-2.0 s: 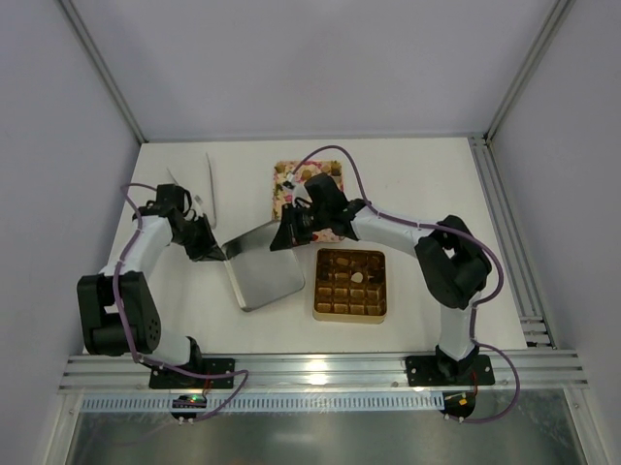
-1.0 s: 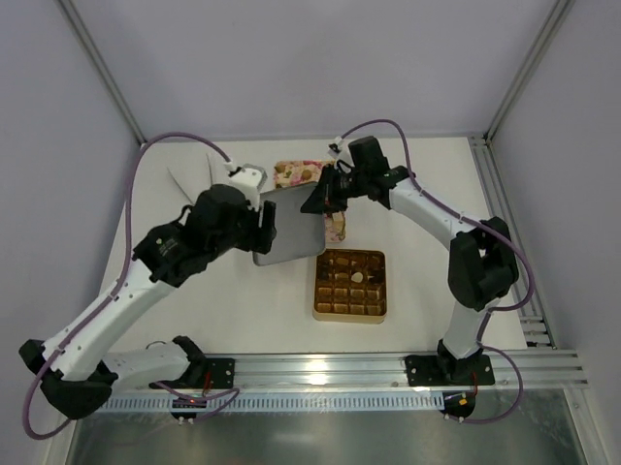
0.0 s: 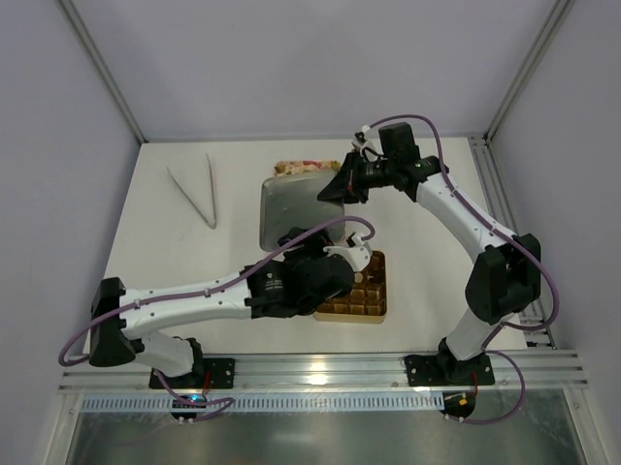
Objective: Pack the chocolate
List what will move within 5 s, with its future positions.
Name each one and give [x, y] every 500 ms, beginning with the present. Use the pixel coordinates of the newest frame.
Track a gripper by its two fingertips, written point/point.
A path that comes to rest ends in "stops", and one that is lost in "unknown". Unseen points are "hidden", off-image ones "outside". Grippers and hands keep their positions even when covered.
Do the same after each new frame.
bear-print tin lid: [302, 209] [303, 207] [306, 201] [320, 207] [332, 218] [355, 235] [362, 251] [360, 263] [358, 270] stops
robot's left gripper: [296, 229]/[309, 250] [303, 231]/[303, 232] [308, 226]/[308, 226] [321, 231]/[321, 232] [331, 225]/[332, 226] [345, 235]/[345, 235] [350, 248]/[350, 248] [346, 256]/[346, 256] [344, 263]/[344, 262] stops
robot's right gripper: [318, 198]/[320, 200] [321, 197]/[322, 199] [319, 187]/[332, 204] [360, 156]/[378, 175] [392, 188]/[414, 205] [396, 215]/[422, 230] [394, 233]/[419, 248] [391, 242]/[414, 257] [384, 244]/[406, 259] [375, 251]/[397, 266] [371, 258]/[391, 273]

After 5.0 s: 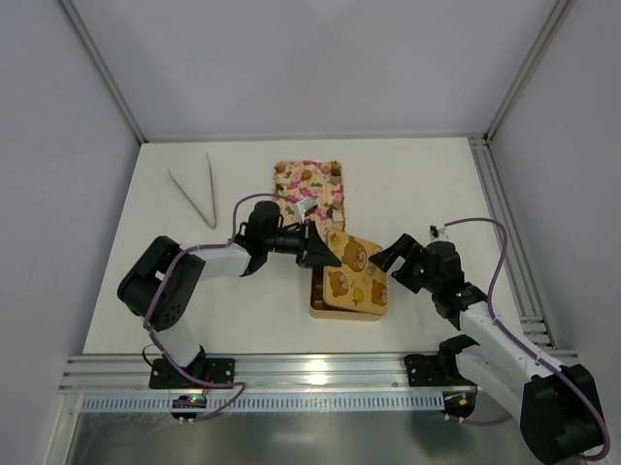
bear-print tin lid: [355, 272] [353, 273] [352, 273] [348, 272] [346, 275] stops
robot's left gripper: [340, 264]/[340, 263] [337, 264]/[337, 263] [335, 263]/[335, 263] [332, 262]/[333, 261] [323, 269]/[326, 265] [313, 266]/[318, 262] [307, 268]/[312, 264] [302, 268]/[307, 263] [293, 271]/[305, 263] [302, 279]/[317, 272] [306, 283]/[320, 277]
robot's right gripper: [371, 258]/[392, 273] [367, 262]/[386, 278] [364, 260]/[380, 276] [363, 260]/[379, 276] [363, 260]/[378, 276] [363, 260]/[378, 276] [361, 261]/[377, 277] [359, 259]/[379, 274] [355, 261]/[379, 273] [352, 262]/[380, 273] [347, 262]/[376, 270]

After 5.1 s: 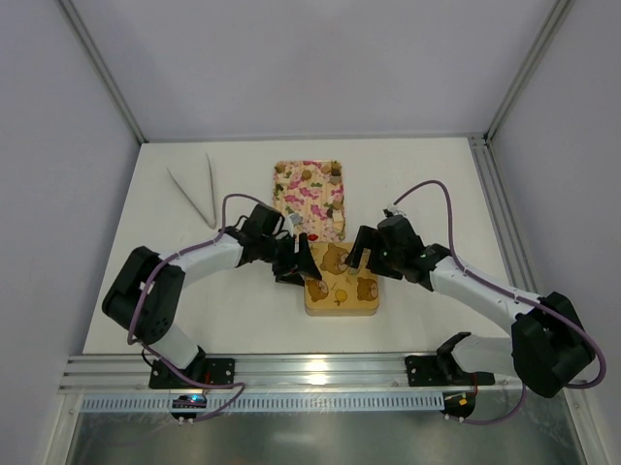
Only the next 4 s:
robot's left gripper: [306, 283]/[321, 278] [305, 287]/[317, 281] [306, 289]/[317, 284] [306, 289]/[316, 284] [305, 289]/[315, 284] [303, 288]/[313, 284] [301, 285]/[313, 280] [293, 256]/[309, 252] [270, 230]/[291, 228]
robot's right gripper: [347, 261]/[376, 269] [347, 265]/[376, 272] [343, 261]/[373, 269] [347, 259]/[371, 266] [351, 264]/[372, 271] [354, 269]/[372, 275] [356, 275]/[372, 279] [361, 257]/[384, 262] [387, 219]/[417, 223]

